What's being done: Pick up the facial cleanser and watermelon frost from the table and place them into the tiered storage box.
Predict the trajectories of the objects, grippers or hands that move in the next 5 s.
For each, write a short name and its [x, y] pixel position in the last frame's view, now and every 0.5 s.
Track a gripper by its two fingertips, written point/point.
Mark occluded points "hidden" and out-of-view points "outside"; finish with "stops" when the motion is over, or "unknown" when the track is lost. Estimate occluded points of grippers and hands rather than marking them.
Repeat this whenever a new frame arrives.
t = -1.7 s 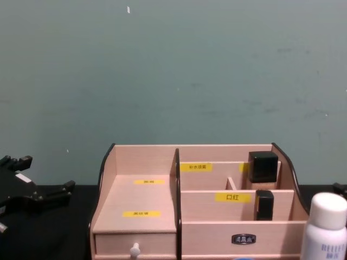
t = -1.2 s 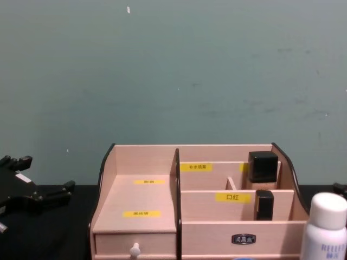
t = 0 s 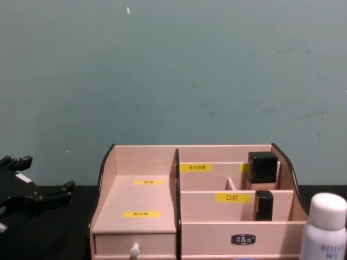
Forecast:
white spray bottle: [324, 256] [324, 256] [324, 256] [324, 256] [324, 256] [324, 256] [324, 256] [324, 256] [316, 243] [289, 196] [251, 144]
robot's right gripper: outside outside outside outside [307, 255]/[346, 226] [304, 255]/[343, 226] [308, 250]/[338, 228] [311, 248]/[335, 230] [307, 238]/[331, 220] [277, 181]/[301, 163] [232, 126]/[257, 111]

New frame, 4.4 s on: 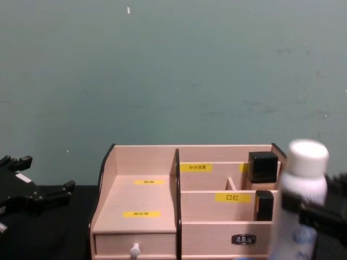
white spray bottle: [298, 209] [254, 145] [239, 139] [224, 133] [218, 140] [214, 151] [211, 162] [213, 171] [210, 174] stops
robot's right gripper: [287, 197]/[310, 179] [241, 132]/[265, 116] [219, 118]/[243, 105] [211, 120]/[234, 108] [205, 124]/[228, 113] [201, 136]/[223, 124] [200, 150]/[221, 138] [201, 159]/[223, 147] [198, 160]/[226, 145] [201, 148]/[237, 128] [236, 155]/[277, 133]

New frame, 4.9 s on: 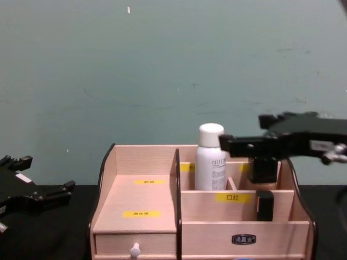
robot's right gripper: [226, 144]/[264, 123] [265, 206]/[313, 174] outside/[330, 241] outside outside outside outside outside outside outside outside

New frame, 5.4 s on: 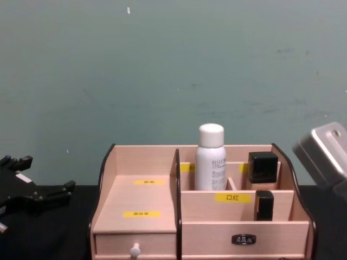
clear jar with blue lid: hidden [235, 259] [223, 255] [186, 209] [150, 190] [147, 181] [145, 180] [143, 180] [143, 183] [144, 186] [144, 189]
robot's right gripper: outside outside [210, 254]/[242, 231] [171, 201]/[205, 180] [133, 182]/[168, 163] [132, 172]/[164, 157] [129, 171]/[161, 156] [129, 172]/[159, 158] [131, 180]/[161, 165] [128, 182]/[165, 164] [124, 155]/[168, 133]

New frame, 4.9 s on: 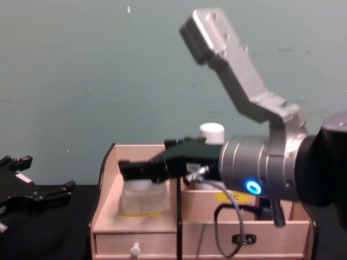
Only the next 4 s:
robot's right gripper: [124, 165]/[168, 144] [170, 98]/[217, 76] [270, 94]/[323, 74] [322, 141]/outside [319, 168]/outside [319, 165]/outside stops

